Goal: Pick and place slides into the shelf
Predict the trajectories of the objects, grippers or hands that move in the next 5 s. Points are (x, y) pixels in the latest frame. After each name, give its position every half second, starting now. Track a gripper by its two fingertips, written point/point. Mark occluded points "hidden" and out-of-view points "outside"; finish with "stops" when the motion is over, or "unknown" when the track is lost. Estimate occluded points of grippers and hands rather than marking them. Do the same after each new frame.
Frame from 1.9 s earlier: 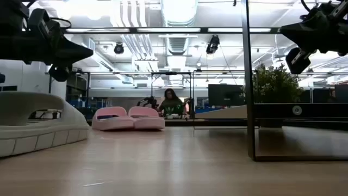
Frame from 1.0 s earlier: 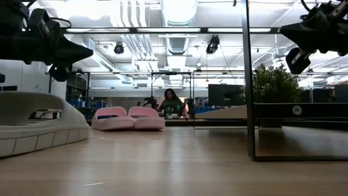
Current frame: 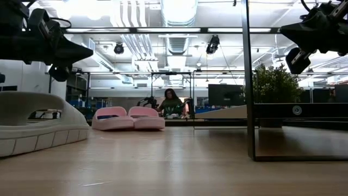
robot's left gripper: (93, 58)/(93, 58) (93, 58)/(93, 58) (93, 58)/(93, 58) (94, 55)/(94, 55) (96, 45)/(96, 45) (100, 31)/(98, 20) (114, 6)/outside (129, 6)/outside (125, 30)/(128, 27) (124, 62)/(126, 63) (116, 82)/(116, 87)
robot's right gripper: (281, 30)/(281, 31) (281, 30)/(281, 30) (281, 30)/(281, 31) (279, 29)/(279, 29) (271, 26)/(271, 26) (270, 10)/(266, 24) outside/(252, 6) outside/(239, 16) (238, 0)/(237, 19) stops

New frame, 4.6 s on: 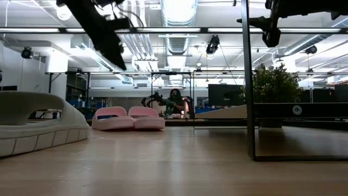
robot's left gripper: (123, 69)/(125, 71) (114, 83)/(115, 88) (108, 82)/(112, 82) (106, 94)/(110, 92) (103, 109)/(106, 107) (106, 107)/(110, 103) (105, 115)/(109, 110) (107, 114)/(111, 108) (106, 112)/(110, 105) (107, 113)/(108, 109) (107, 111)/(107, 111)
robot's right gripper: (238, 1)/(237, 20) (238, 1)/(237, 20) (238, 1)/(237, 20) (238, 5)/(238, 24) (238, 9)/(238, 28) stops

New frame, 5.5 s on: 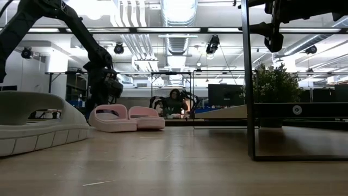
pink slide sandal: (112, 119) (114, 115) (117, 108) (123, 85) (130, 62) (136, 39) (145, 28) (156, 24) (158, 21) (163, 13) (164, 15)
robot's left gripper: (104, 106)/(104, 106) (108, 95)/(108, 95) (116, 82)/(116, 82) (120, 70)/(120, 70) (124, 51)/(124, 51) (123, 27)/(123, 27) (132, 18)/(132, 18) (140, 12)/(140, 12) (143, 9)/(143, 9) (148, 2)/(148, 2) (149, 0)/(149, 0)
robot's right gripper: (238, 9)/(238, 28) (238, 9)/(238, 28) (238, 9)/(238, 28) (238, 9)/(238, 28) (238, 9)/(238, 28) (231, 7)/(233, 35) (205, 6)/(205, 33) outside/(187, 26) (184, 10)/(190, 34) (180, 7)/(185, 31) (167, 3)/(173, 27)

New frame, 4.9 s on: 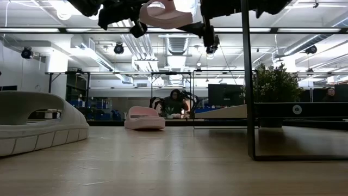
pink slide sandal: (165, 15) (164, 15) (166, 14) (177, 6) (200, 5) (269, 26) (285, 33) (290, 29) (299, 35) (298, 58) (297, 51)
robot's left gripper: (149, 0)/(149, 0) (149, 0)/(149, 0) outside (153, 8)/(151, 3) (156, 18)/(155, 10) (155, 24)/(157, 17) (151, 30)/(154, 24) (149, 31)/(153, 26) stops
robot's right gripper: (170, 1)/(176, 25) (167, 10)/(171, 25) (169, 18)/(170, 21) (195, 4)/(196, 8) outside (326, 10)/(327, 15) outside outside outside outside outside

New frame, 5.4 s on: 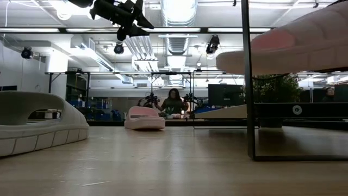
pink slide sandal: (296, 46) (294, 68) (293, 74) (293, 76) (293, 77) (289, 79) (285, 81) (290, 78) (294, 76) (298, 74) (301, 77)
black metal frame shelf: (276, 103) (275, 103) (275, 103) (275, 103) (276, 103) (272, 103) (267, 103) (272, 103) (277, 103) (282, 103) (285, 103)

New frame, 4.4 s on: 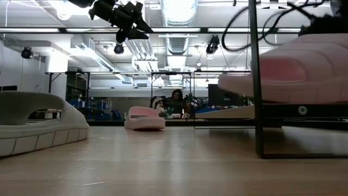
pink slide sandal: (298, 73) (300, 76) (303, 79) stops
black metal frame shelf: (281, 103) (284, 103) (287, 103) stops
robot's left gripper: (147, 36)/(151, 31) (148, 36)/(152, 31) (148, 36)/(152, 31) (149, 35)/(152, 30) (150, 33)/(153, 27) (144, 35)/(146, 29) (134, 79)/(137, 75) (135, 99)/(138, 95) (132, 107)/(135, 103) (133, 113)/(136, 108) (128, 115)/(131, 109)
robot's right gripper: outside outside outside outside outside/(289, 16) outside outside outside stops

